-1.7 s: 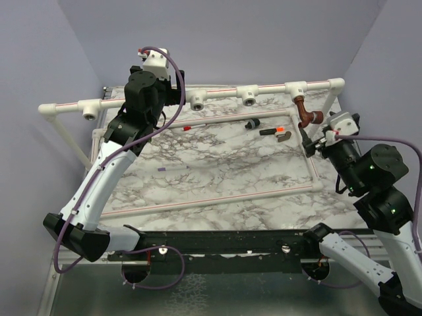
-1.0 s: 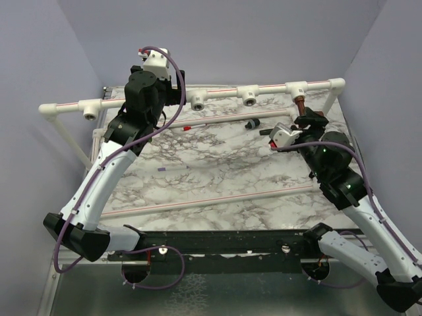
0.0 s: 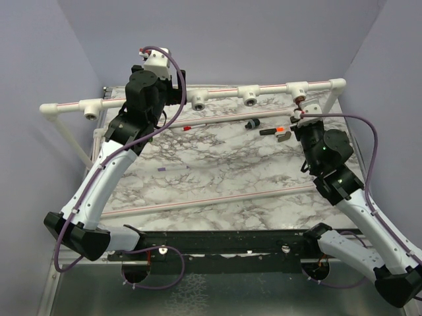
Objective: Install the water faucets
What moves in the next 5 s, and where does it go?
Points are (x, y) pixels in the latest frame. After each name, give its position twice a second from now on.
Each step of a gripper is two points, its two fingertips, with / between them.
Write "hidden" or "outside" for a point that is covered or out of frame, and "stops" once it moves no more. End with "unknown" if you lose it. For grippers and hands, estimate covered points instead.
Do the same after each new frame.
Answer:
robot's right gripper: (296, 111)/(304, 108) (294, 108)/(299, 110) (294, 108)/(296, 112) (296, 107)/(294, 111) (295, 108)/(290, 120) (303, 116)/(305, 130) (315, 121)/(332, 131) (312, 132)/(340, 120) (301, 129)/(318, 112) (298, 113)/(306, 104) (298, 111)/(305, 107)

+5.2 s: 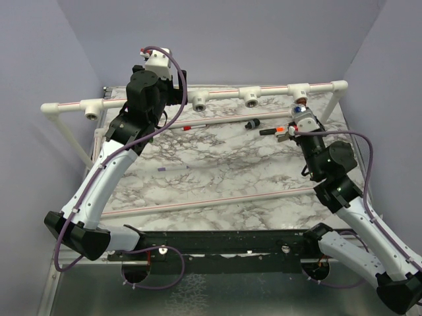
brown faucet: (302, 114) (310, 113) (311, 114) (312, 116) stops
robot's right gripper: (298, 111)/(306, 107) (298, 110)/(304, 111) (300, 110)/(301, 114) (300, 109)/(298, 114) (295, 112)/(291, 127) (307, 116)/(308, 133) (321, 124)/(341, 129) (324, 133)/(353, 121) (313, 135)/(330, 117) (308, 118)/(320, 104) (313, 113)/(317, 109)

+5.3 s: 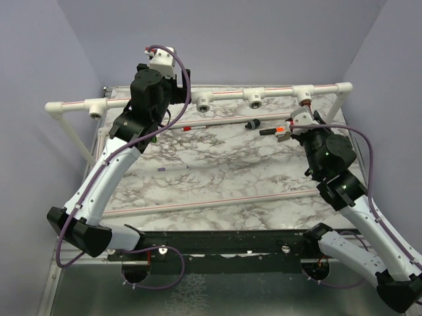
robot's right gripper: (306, 114)/(313, 111) (301, 115)/(311, 114) (302, 113)/(313, 115) (296, 110)/(315, 112) (301, 113)/(328, 110) (295, 124)/(321, 116) (299, 120)/(315, 116) (306, 118)/(314, 116) (303, 116)/(315, 116) (303, 110)/(314, 112) (296, 108)/(315, 109)

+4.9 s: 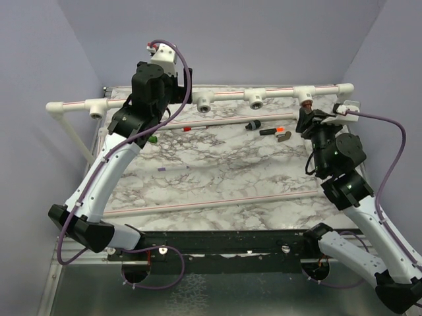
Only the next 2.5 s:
robot's left gripper: (161, 79)/(189, 83) (168, 77)/(195, 82) (180, 69)/(208, 77) (177, 63)/(205, 75) (174, 90)/(198, 106) (156, 104)/(180, 125)
robot's right gripper: (301, 108)/(314, 109) (301, 116)/(328, 114) (317, 139)/(344, 139) (302, 160)/(328, 161) (293, 159)/(318, 160) (289, 160)/(313, 161)

